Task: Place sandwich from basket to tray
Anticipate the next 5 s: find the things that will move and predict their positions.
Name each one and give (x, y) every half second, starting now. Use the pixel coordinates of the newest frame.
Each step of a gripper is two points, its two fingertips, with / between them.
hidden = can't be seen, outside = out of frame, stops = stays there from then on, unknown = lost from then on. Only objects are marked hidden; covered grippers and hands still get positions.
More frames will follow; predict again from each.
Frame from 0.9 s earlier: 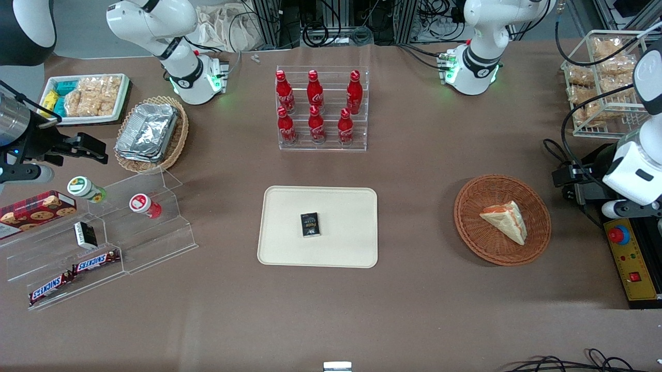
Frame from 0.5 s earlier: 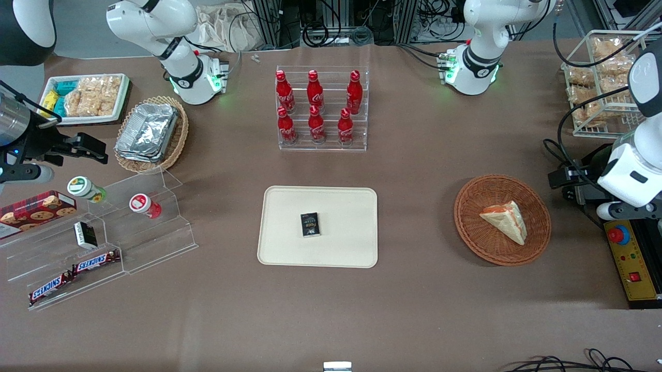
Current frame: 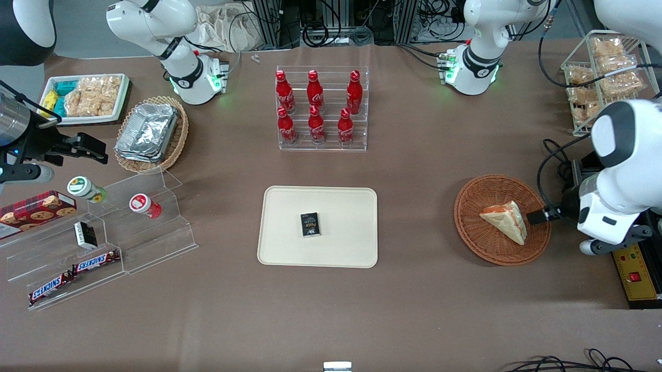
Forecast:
wrapped triangular sandwich: (506, 221) (506, 221) (506, 225) (506, 229) (510, 228) (506, 217) (435, 220) hidden hidden hidden (362, 231)
gripper: (532, 226)/(564, 214) (514, 237)/(532, 215) (504, 233)/(519, 212) (503, 234)/(512, 222) (513, 238)/(518, 230) (513, 220)/(518, 215) (412, 226)/(419, 223) (367, 228)/(373, 227) (359, 231)/(370, 230) (351, 235)/(379, 230) (393, 237)/(425, 228)

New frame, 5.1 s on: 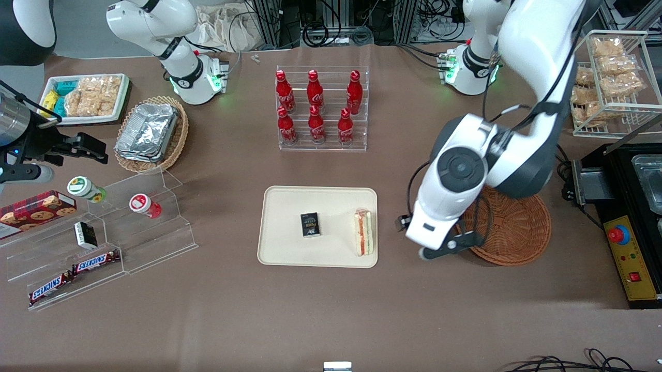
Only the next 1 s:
gripper: (409, 233)/(442, 222) (488, 187)/(527, 177) (552, 171)/(593, 168)

